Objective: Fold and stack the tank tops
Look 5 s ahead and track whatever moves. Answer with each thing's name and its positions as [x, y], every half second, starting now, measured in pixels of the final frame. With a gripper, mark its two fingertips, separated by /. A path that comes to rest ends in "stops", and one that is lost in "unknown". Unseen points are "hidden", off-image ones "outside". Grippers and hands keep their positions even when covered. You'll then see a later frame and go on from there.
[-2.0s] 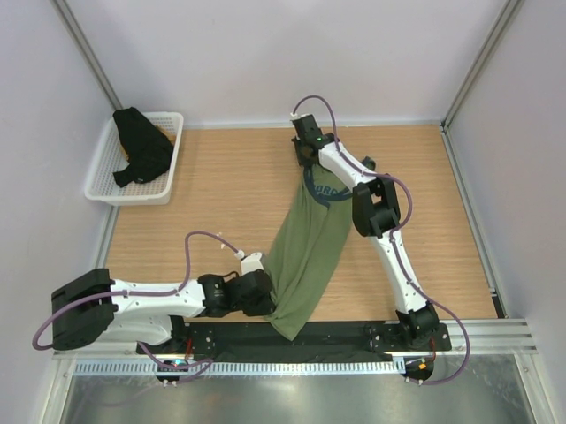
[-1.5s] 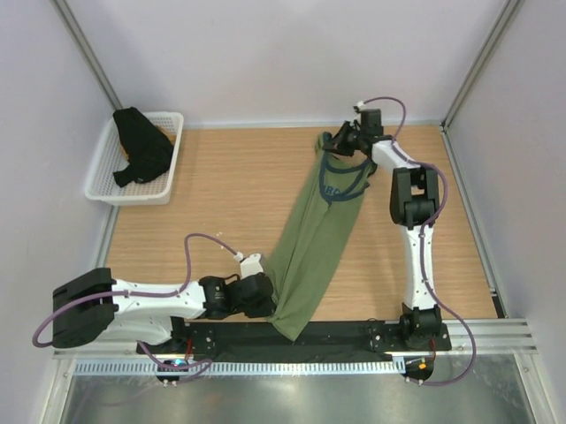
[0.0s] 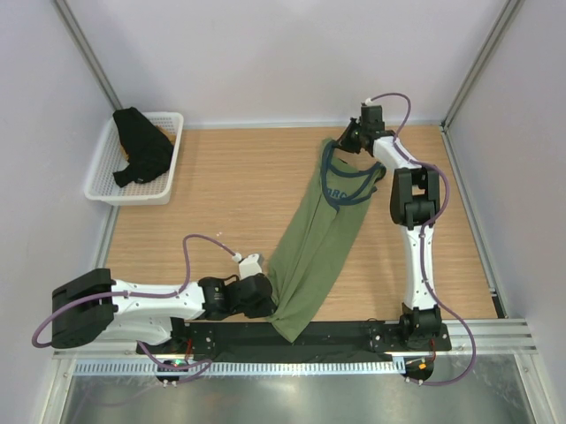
green tank top with navy trim: [319, 237] [319, 237] [319, 237] [319, 237] [320, 236] [319, 241] [318, 242] [320, 239] [328, 213] [331, 206] [331, 206]
robot's left gripper: [275, 309]/[275, 309] [274, 309]/[274, 309] [273, 309]/[274, 309] [273, 309]/[274, 309] [273, 309]/[274, 309] [260, 309]/[275, 306] [231, 299]/[253, 293] [231, 274]/[253, 268] [225, 259]/[244, 251] [254, 253]/[272, 248] [279, 263]/[294, 260]
robot's right gripper: [335, 145]/[335, 145] [359, 134]/[367, 140] [327, 138]/[340, 148] [332, 147]/[333, 147] [345, 138]/[346, 139] [354, 142]/[365, 150] [360, 158]/[376, 168] [362, 191]/[379, 202] [353, 154]/[362, 162] [362, 171]/[376, 182] [361, 212]/[375, 221]

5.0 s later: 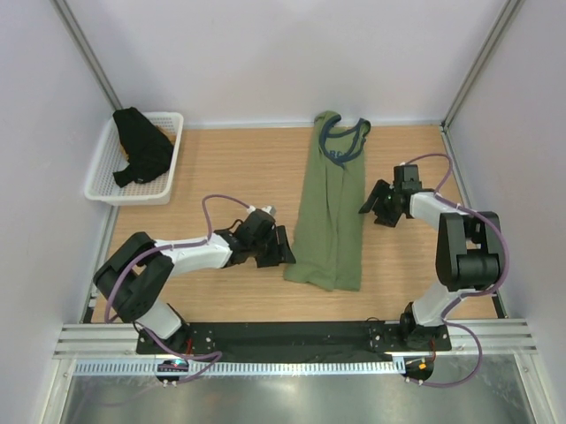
green tank top with navy trim: [331, 206] [330, 206] [325, 209] [322, 212] [321, 213] [322, 214] [322, 214] [322, 212] [325, 196] [327, 186] [329, 183]
robot's left gripper: [280, 263]/[294, 260] [297, 262]/[297, 262] [287, 275]/[288, 275] [283, 279]/[294, 276] [287, 278]/[298, 275] [279, 289]/[291, 286] [282, 293]/[282, 293] [279, 286]/[279, 286] [284, 240]/[284, 240] [293, 203]/[293, 203] [299, 181]/[299, 181]
robot's right gripper: [360, 212]/[375, 221] [355, 205]/[357, 206] [331, 208]/[346, 212] [347, 248]/[361, 253] [350, 287]/[361, 290] [354, 293]/[354, 293] [356, 293]/[356, 293] [360, 282]/[360, 282] [365, 241]/[365, 242] [369, 202]/[369, 202] [365, 180]/[365, 180]

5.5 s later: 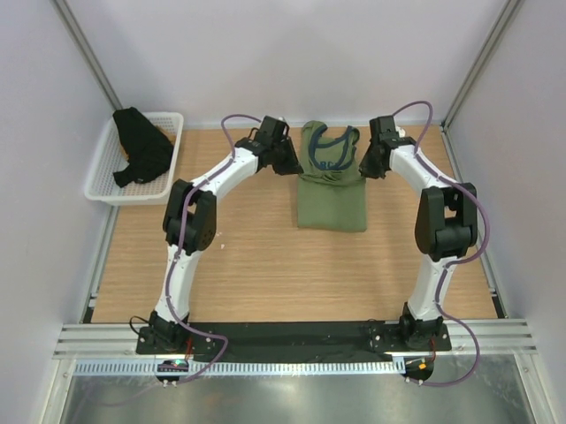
green tank top with navy trim: [331, 180] [331, 180] [331, 180] [331, 180] [326, 190] [314, 207] [305, 226] [304, 232] [303, 235] stops
robot's left gripper: [300, 171]/[303, 170] [286, 194]/[301, 188] [296, 222]/[311, 219] [299, 226]/[307, 224] [297, 231]/[297, 231] [277, 258]/[277, 258] [268, 280]/[268, 280] [269, 285]/[269, 285] [265, 291]/[265, 291] [255, 293]/[267, 291] [266, 292]/[267, 292]
robot's right gripper: [364, 173]/[367, 175] [367, 177]/[383, 186] [359, 220]/[373, 227] [360, 228]/[365, 231] [361, 233]/[361, 233] [347, 258]/[347, 258] [343, 278]/[344, 278] [345, 282]/[347, 282] [343, 284]/[351, 286] [333, 294]/[344, 296] [330, 298]/[330, 298]

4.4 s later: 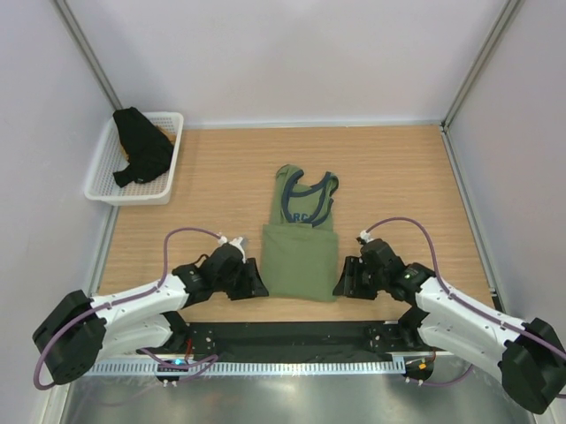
green tank top with navy trim: [302, 237] [301, 238] [301, 239] [302, 241] [302, 243] [303, 241] [304, 233] [306, 233] [309, 225] [306, 217] [301, 212]
robot's left gripper: [256, 294]/[267, 292] [264, 291]/[267, 291] [267, 294]/[268, 294] [268, 285]/[268, 285] [269, 281]/[269, 281] [271, 275]/[271, 275] [273, 255]/[273, 255] [270, 238]/[271, 237] [277, 204]/[278, 204] [273, 194]/[274, 194] [264, 198]/[266, 196]
robot's right gripper: [334, 293]/[346, 295] [330, 297]/[331, 297] [329, 293]/[329, 293] [334, 276]/[334, 276] [342, 270]/[342, 270] [342, 259]/[342, 259] [339, 238]/[339, 238] [342, 220]/[342, 220] [343, 195]/[343, 195] [333, 182]/[333, 182] [320, 167]/[328, 171]

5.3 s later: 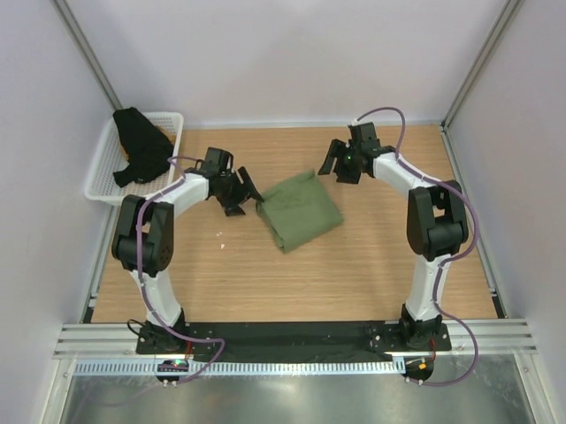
green tank top with navy trim: [299, 210] [299, 210] [299, 210] [299, 211] [298, 212] [298, 213] [298, 213] [298, 213] [298, 213] [337, 207] [403, 200]
robot's left gripper: [247, 212]/[263, 200] [264, 212]/[281, 203] [289, 182]/[303, 172] [282, 189]/[295, 177] [277, 176]/[291, 166] [275, 200]/[287, 189] [259, 188]/[275, 177] [236, 229]/[254, 220] [224, 243]/[243, 237] [220, 246]/[239, 243] [220, 248]/[239, 244]
robot's right gripper: [319, 174]/[336, 180] [321, 193]/[328, 195] [305, 210]/[307, 211] [306, 225]/[306, 225] [283, 228]/[283, 228] [287, 248]/[288, 249] [309, 220]/[322, 226] [331, 204]/[347, 210] [320, 201]/[333, 206] [331, 205]/[331, 206] [419, 205]/[427, 224]

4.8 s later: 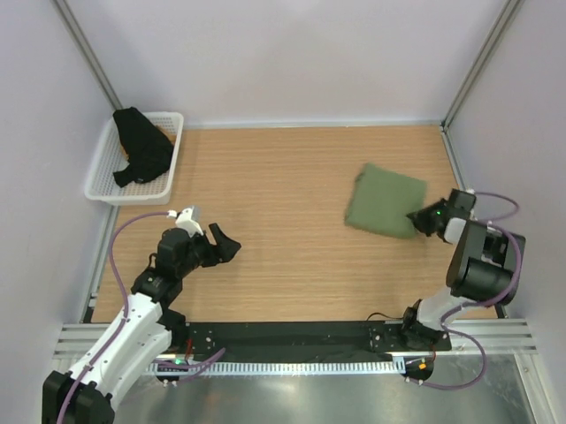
green tank top with navy trim: [386, 201] [424, 199] stops
black tank top: [143, 148] [143, 148] [143, 148] [143, 148] [143, 148] [143, 148] [145, 148] [147, 146] [145, 142] [92, 107] [203, 147]
robot's left gripper: [220, 247]/[239, 244] [220, 248]/[239, 244] [211, 248]/[235, 241] [177, 188]/[191, 162] [136, 152]/[142, 121] [132, 166]/[140, 141] [144, 148]/[144, 148] [144, 129]/[144, 128] [132, 119]/[132, 119] [75, 98]/[75, 98] [237, 133]/[237, 133]
robot's right gripper: [407, 215]/[408, 218] [435, 204]/[444, 223] [391, 187]/[412, 206] [373, 197]/[391, 210] [362, 200]/[381, 212] [358, 203]/[378, 214] [357, 202]/[377, 213] stops

